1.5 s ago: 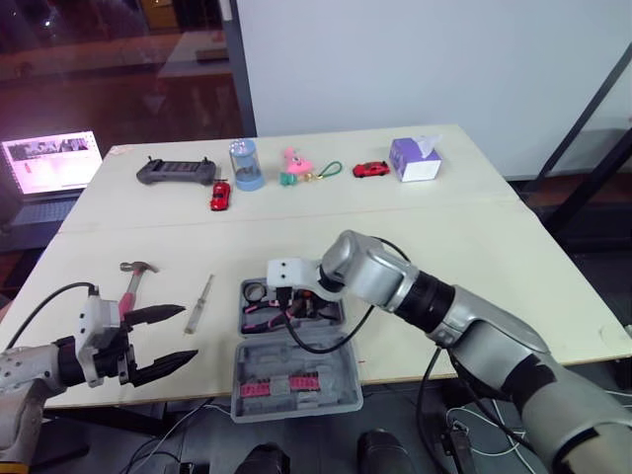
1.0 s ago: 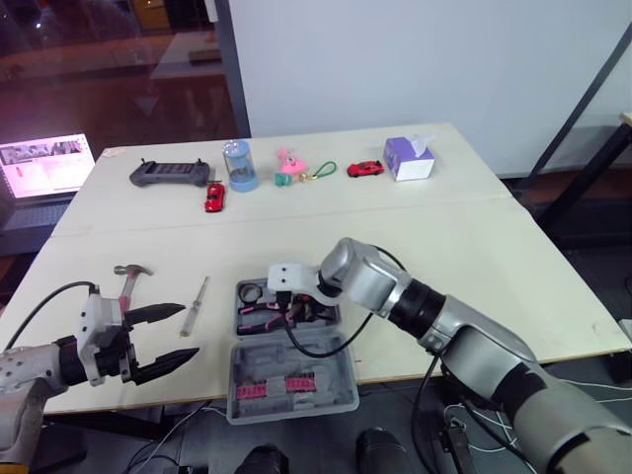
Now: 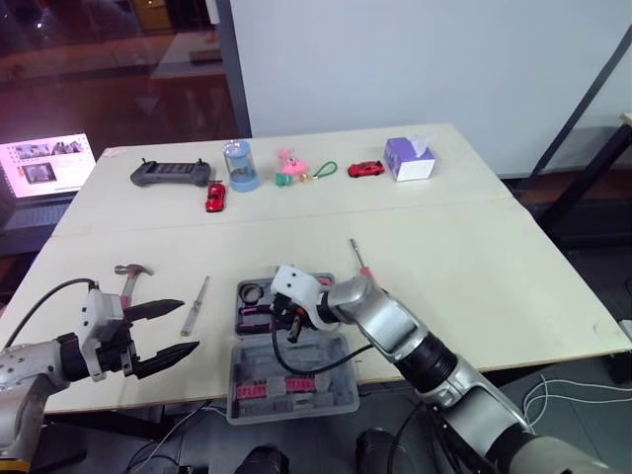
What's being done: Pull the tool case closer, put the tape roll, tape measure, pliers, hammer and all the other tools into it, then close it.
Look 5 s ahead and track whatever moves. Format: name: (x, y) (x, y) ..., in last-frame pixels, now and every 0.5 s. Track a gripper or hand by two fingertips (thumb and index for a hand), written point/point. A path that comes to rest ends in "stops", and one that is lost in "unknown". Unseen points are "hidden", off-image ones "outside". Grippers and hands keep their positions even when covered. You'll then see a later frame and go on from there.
grey tool case: (291, 350) (292, 351) (293, 352) (293, 353) (296, 350) (299, 347) (295, 326) (293, 310) (293, 308) stops
pink and black pliers: (280, 318) (282, 320) (283, 321) (284, 323) (287, 321) (289, 318) (288, 301) (287, 287) (288, 285) stops
left gripper: (185, 302)/(199, 342) (187, 304)/(202, 343) (190, 306)/(205, 345) (193, 308)/(207, 347) (219, 322)/(227, 343) (246, 335)/(247, 340) (250, 319)/(250, 321) (248, 303)/(248, 305) (244, 299)/(244, 301) (241, 295)/(241, 298) (150, 307)/(159, 313)
right gripper: (270, 309)/(271, 313) (275, 305)/(276, 309) (280, 302)/(281, 306) (285, 298)/(286, 302) (304, 305)/(305, 309) (323, 312)/(323, 316) (323, 297)/(323, 301) (325, 285)/(325, 289) (336, 283)/(336, 287) (346, 281)/(347, 286) (405, 276)/(397, 287)

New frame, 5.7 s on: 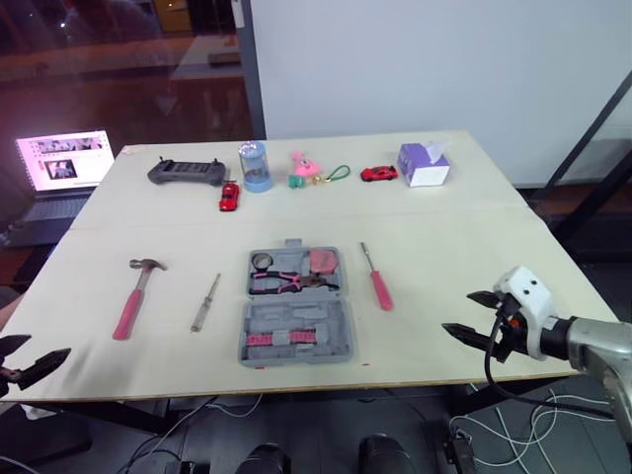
clear tester screwdriver: (204, 303) (206, 303) (206, 303) (208, 297) (210, 290) (213, 283) (237, 296) (261, 294) (270, 298) (274, 300) (279, 301)
left gripper: (32, 337)/(71, 349) (148, 295)/(180, 306) (186, 298)/(215, 305) (197, 296)/(218, 301) (206, 289)/(218, 293) (215, 282)/(218, 285) (246, 295)/(246, 299) (269, 295)/(268, 299) (274, 298)/(273, 302) stops
right gripper: (466, 295)/(441, 325) (383, 262)/(364, 299) (343, 248)/(322, 286) (341, 247)/(319, 284) (346, 248)/(324, 285) (351, 250)/(329, 285) (354, 263)/(335, 302) (351, 269)/(333, 309) stops

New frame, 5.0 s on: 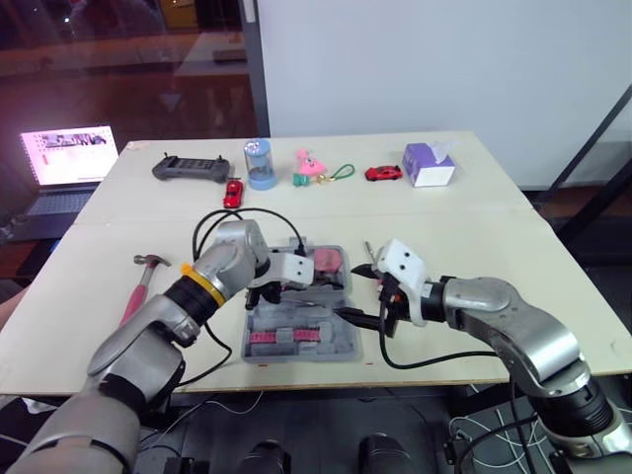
left gripper: (278, 299)/(276, 303) (279, 301)/(278, 305) (280, 298)/(279, 302) (275, 303)/(275, 307) (277, 304)/(276, 308) (284, 302)/(283, 306) (288, 304)/(287, 308) stops
right gripper: (351, 270)/(333, 310) (351, 272)/(333, 311) (346, 272)/(326, 310) (346, 272)/(326, 309) (345, 275)/(324, 311) (344, 276)/(322, 313) (344, 276)/(323, 314) stops

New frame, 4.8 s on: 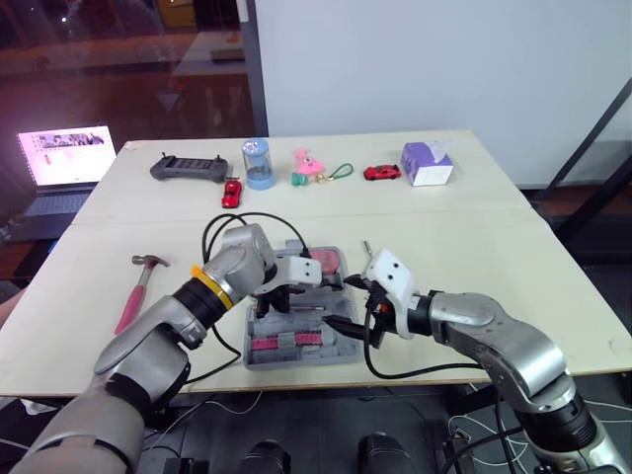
left gripper: (287, 308)/(286, 312) (287, 303)/(286, 311) (291, 291)/(289, 305) (286, 291)/(284, 300) (286, 303)/(285, 306) (280, 287)/(279, 291) (236, 275)/(238, 281) (109, 335)/(125, 353) (79, 346)/(112, 370) (89, 317)/(130, 323) (118, 286)/(156, 286)
right gripper: (343, 280)/(321, 318) (342, 281)/(321, 319) (342, 281)/(321, 319) (344, 282)/(323, 320) (350, 282)/(329, 318) (364, 278)/(342, 313) (391, 276)/(368, 308) (450, 288)/(423, 316) (471, 293)/(444, 321) (411, 267)/(387, 298) (337, 263)/(322, 305)

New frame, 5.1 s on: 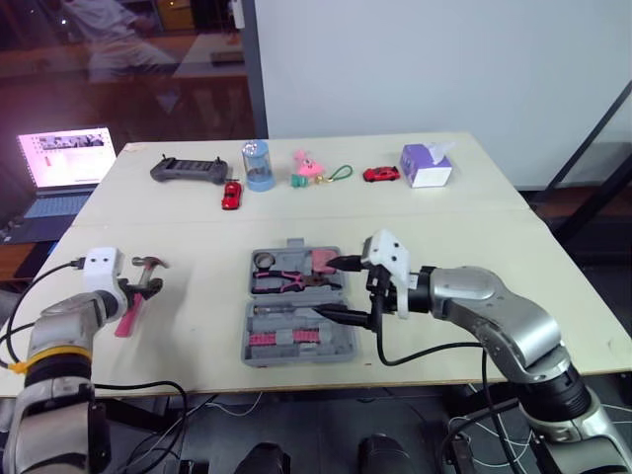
pink-handled hammer: (138, 293) (134, 295) (137, 294) (147, 294) (161, 311) (169, 325) (172, 329) (174, 333) (173, 333) (174, 331) (195, 310)
left gripper: (126, 282)/(162, 282) (128, 284)/(164, 286) (136, 283)/(153, 284) (145, 283)/(159, 284) (160, 300)/(171, 301) (168, 312)/(179, 313) (171, 313)/(182, 314) (173, 315)/(184, 316) (173, 314)/(184, 315) (179, 312)/(188, 313) (218, 294)/(220, 299)
right gripper: (325, 264)/(311, 308) (327, 260)/(311, 303) (337, 264)/(319, 304) (337, 265)/(320, 306) (338, 266)/(322, 307) (339, 266)/(322, 307) (340, 266)/(323, 308) (341, 267)/(324, 308) (342, 267)/(324, 308) (346, 263)/(328, 303) (359, 262)/(338, 299)

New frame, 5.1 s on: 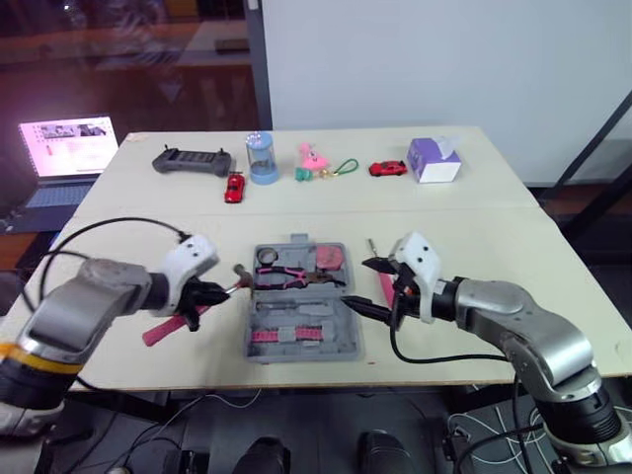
pink-handled hammer: (200, 305) (255, 298) (293, 304) (298, 309) (301, 309) (305, 310) (304, 313) (302, 316) (301, 317) (300, 321) (300, 325)
left gripper: (227, 290)/(228, 295) (279, 296)/(278, 301) (309, 308)/(307, 313) (319, 311)/(317, 316) (322, 311)/(320, 316) (326, 307)/(324, 318) (323, 304)/(322, 320) (312, 308)/(311, 315) (303, 310)/(302, 314) (300, 315)/(299, 319) (300, 318)/(299, 322)
right gripper: (361, 263)/(341, 298) (378, 273)/(358, 310) (377, 282)/(363, 326) (375, 286)/(361, 330) (375, 292)/(361, 337) (374, 294)/(360, 339) (373, 293)/(359, 337) (370, 291)/(355, 334) (371, 292)/(354, 335) (374, 293)/(357, 336) (376, 293)/(359, 336)
human hand: outside (2, 208)/(9, 202) (18, 200)/(30, 197) (25, 198)/(37, 194) (30, 196)/(41, 192) (36, 194)/(49, 190) (32, 196)/(44, 192) (26, 198)/(38, 194) (26, 200)/(39, 196) (29, 208)/(42, 204) (35, 217)/(48, 213)

